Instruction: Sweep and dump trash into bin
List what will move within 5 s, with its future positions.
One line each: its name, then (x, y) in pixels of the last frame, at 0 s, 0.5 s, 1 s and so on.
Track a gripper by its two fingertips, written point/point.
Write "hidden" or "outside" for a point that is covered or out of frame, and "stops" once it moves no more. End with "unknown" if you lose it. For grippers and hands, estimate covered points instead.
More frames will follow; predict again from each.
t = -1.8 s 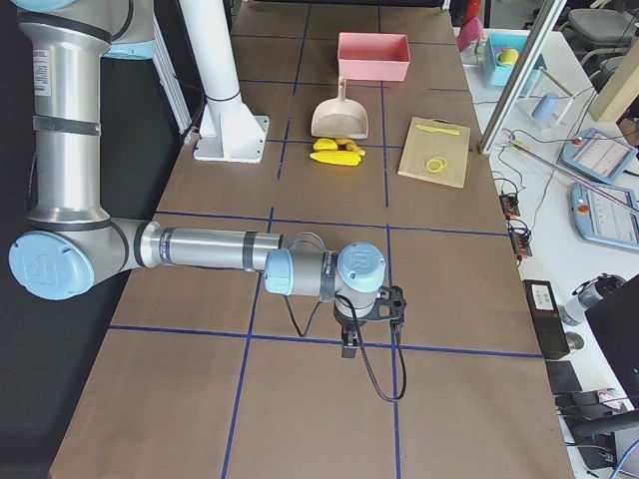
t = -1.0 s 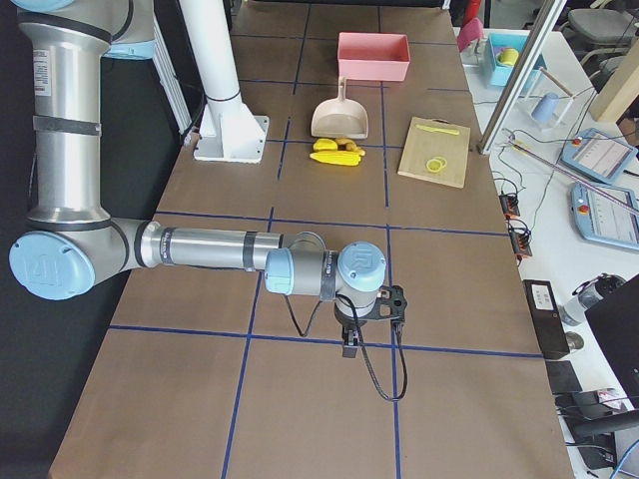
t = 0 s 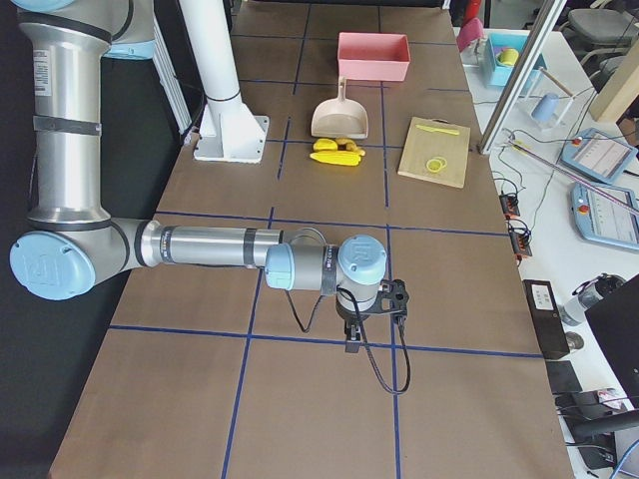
robot's left gripper: outside outside outside/(364, 1) outside/(366, 2) (375, 5)/(363, 11) (371, 21)/(357, 25) (370, 26)/(355, 31) stops
robot's right gripper: (350, 309)/(350, 345) (351, 307)/(352, 343) (352, 305)/(352, 341) (352, 301)/(353, 336) (357, 289)/(358, 324) (353, 259)/(351, 291) (329, 232)/(328, 260) (317, 236)/(316, 262) (308, 244)/(307, 269) (303, 250)/(301, 274) (302, 254)/(299, 271)

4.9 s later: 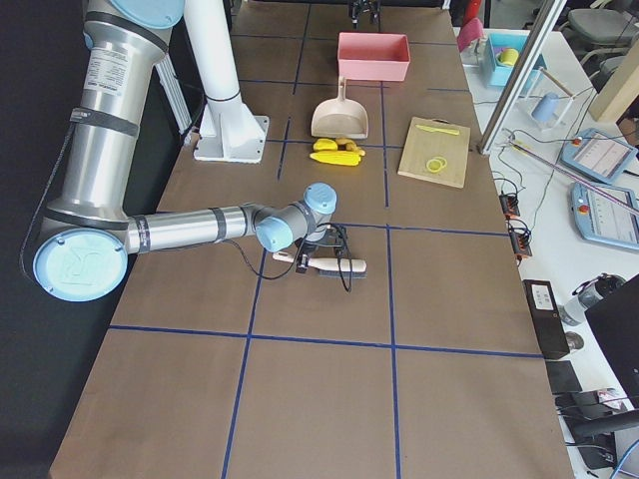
beige hand brush: (323, 264) (323, 264) (324, 264) (327, 248) (331, 234) (333, 227) (335, 220) (338, 212) (340, 205) (342, 198) (342, 195)
robot's left gripper: (370, 28)/(355, 32) (370, 28)/(355, 32) (370, 29)/(355, 33) (367, 44)/(349, 47) (360, 59)/(340, 59) (350, 79)/(329, 76) (353, 87)/(332, 85) (353, 90)/(333, 88) (348, 94)/(329, 92) stops
robot's right gripper: (302, 254)/(299, 272) (301, 258)/(300, 268) (302, 259)/(301, 266) (305, 246)/(304, 253) (309, 230)/(308, 237) (314, 222)/(313, 229) (314, 216)/(314, 223) (315, 212)/(315, 219) (316, 207)/(315, 214) (319, 196)/(319, 203) (319, 191)/(319, 197)

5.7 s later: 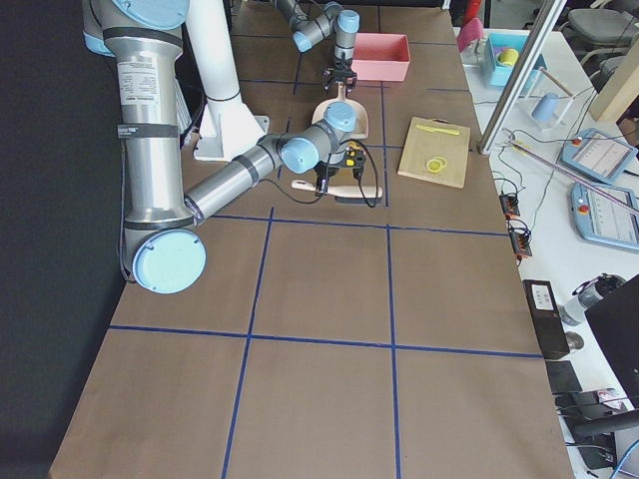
beige hand brush: (340, 192) (340, 190) (340, 188) (336, 185) (331, 179) (326, 171) (325, 169) (324, 167) (324, 166) stops
robot's left gripper: (344, 98)/(327, 96) (348, 96)/(334, 95) stops
robot's right gripper: (318, 189)/(318, 196) (318, 189)/(318, 195) (317, 188)/(317, 194) (316, 185)/(316, 191) (309, 174)/(308, 179) (305, 167)/(305, 173) (305, 167)/(304, 171) (304, 167)/(304, 172) (304, 165)/(304, 169) (303, 163)/(303, 167) (299, 164)/(299, 168)

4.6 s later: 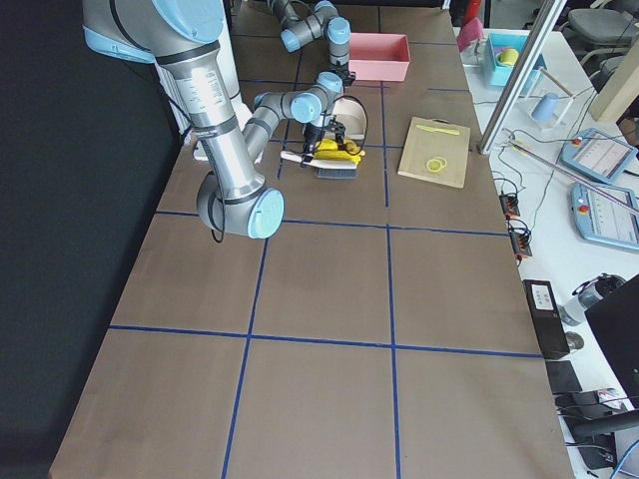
beige hand brush: (323, 165) (320, 162) (318, 156) (318, 148) (318, 140) (318, 134) (320, 130) (322, 127) (323, 124) (324, 124) (329, 126)
yellow toy corn cob: (335, 158) (335, 156) (335, 151) (335, 144) (334, 139) (333, 134) stops
yellow toy potato: (324, 145) (324, 145) (323, 141) (321, 134) (321, 128) (321, 123) (321, 121) stops
tan toy ginger root: (350, 147) (350, 147) (349, 141) (346, 131) (346, 126) (347, 124) stops
robot's right gripper: (302, 163)/(302, 167) (298, 163)/(299, 167) (298, 157)/(299, 161) (297, 148)/(298, 152) (298, 138)/(299, 142) (298, 132)/(299, 136) (299, 130)/(299, 134) (298, 127)/(298, 131) (301, 123)/(301, 128) (305, 123)/(304, 128) (307, 124)/(307, 129)

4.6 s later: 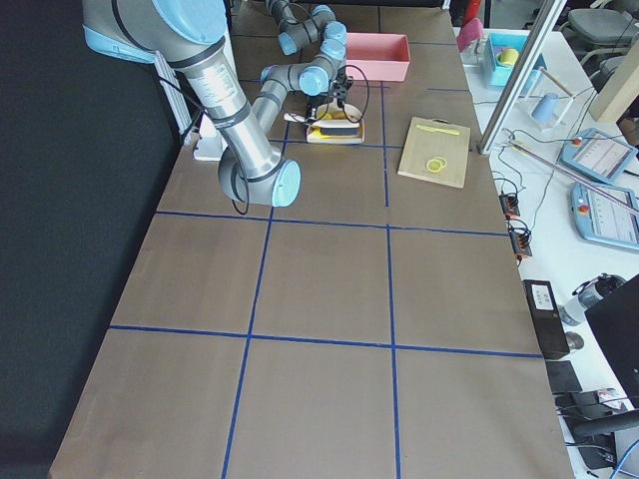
beige hand brush: (324, 124) (330, 126) (336, 129) (342, 132) (351, 139) (359, 147) (366, 161) (372, 178) (367, 200) (359, 224) (351, 247)
beige dustpan: (335, 118) (332, 118) (329, 119) (328, 117) (334, 103) (341, 90) (350, 69) (362, 44) (367, 32) (371, 24) (375, 15)
yellow toy corn cob: (332, 133) (329, 133) (326, 133) (325, 131) (330, 117) (336, 104) (346, 80) (358, 52) (364, 39) (368, 31) (372, 23)
yellow toy potato: (321, 118) (319, 118) (316, 119) (313, 120) hidden hidden hidden (345, 39) (349, 33) (353, 25) (357, 17)
tan toy ginger root: (346, 119) (343, 120) (340, 121) (337, 122) hidden hidden hidden (372, 40) (374, 33) (376, 24) (377, 14)
robot's left gripper: (339, 98)/(332, 98) (340, 100)/(333, 100) (334, 103)/(327, 103) (331, 104)/(324, 103) (334, 101)/(327, 100) (343, 86)/(336, 85) (346, 60)/(338, 60) (355, 35)/(348, 35) (362, 14)/(354, 14) (363, 6)/(356, 6) (364, 4)/(357, 5)
robot's right gripper: (305, 123)/(305, 128) (308, 125)/(308, 129) (314, 126)/(314, 131) (320, 130)/(320, 135) (324, 137)/(324, 141) (337, 145)/(336, 150) (341, 159)/(341, 164) (347, 178)/(348, 184) (349, 211)/(351, 217) (331, 246)/(333, 253) (324, 249)/(325, 256)

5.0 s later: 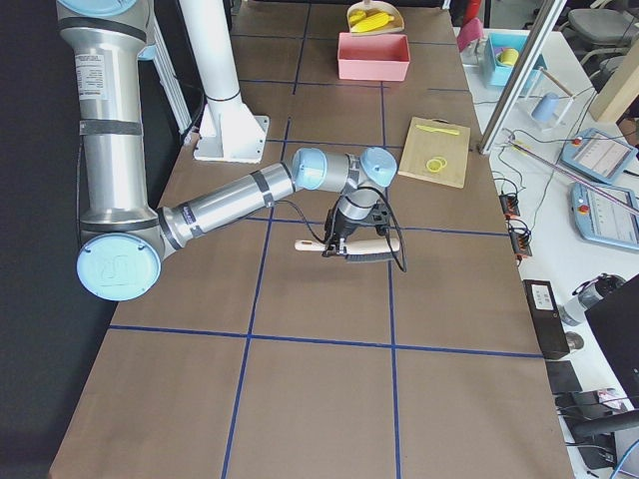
beige hand brush: (350, 249) (349, 246) (347, 243) (347, 243) (346, 243) (346, 243) (344, 243) (342, 243) (335, 248) (327, 255) (319, 261)
beige dustpan: (375, 15) (375, 11) (375, 7) (377, 9) (379, 10) (378, 8) (378, 8) (378, 11) (377, 19) (374, 28) (372, 37)
yellow toy corn cob: (372, 23) (372, 18) (373, 15) (378, 33) (382, 49) hidden hidden hidden hidden hidden hidden
yellow toy potato: (357, 17) (358, 12) (359, 8) (362, 15) (365, 23) (368, 42) (371, 53) (371, 53) hidden hidden hidden
tan toy ginger root: (377, 14) (377, 9) (377, 5) (379, 10) (381, 17) (386, 43) (390, 58) (390, 59) hidden hidden hidden
robot's left gripper: (364, 4)/(357, 4) outside outside outside outside outside outside outside outside (367, 8)/(360, 9) (361, 22)/(353, 22)
robot's right gripper: (324, 248)/(325, 256) (324, 244)/(324, 251) (321, 241)/(322, 248) (321, 241)/(321, 248) (320, 241)/(321, 248) (320, 242)/(321, 249) (319, 242)/(320, 249) (318, 239)/(318, 246) (309, 244)/(308, 251) (300, 252)/(299, 259) (296, 256)/(295, 263)

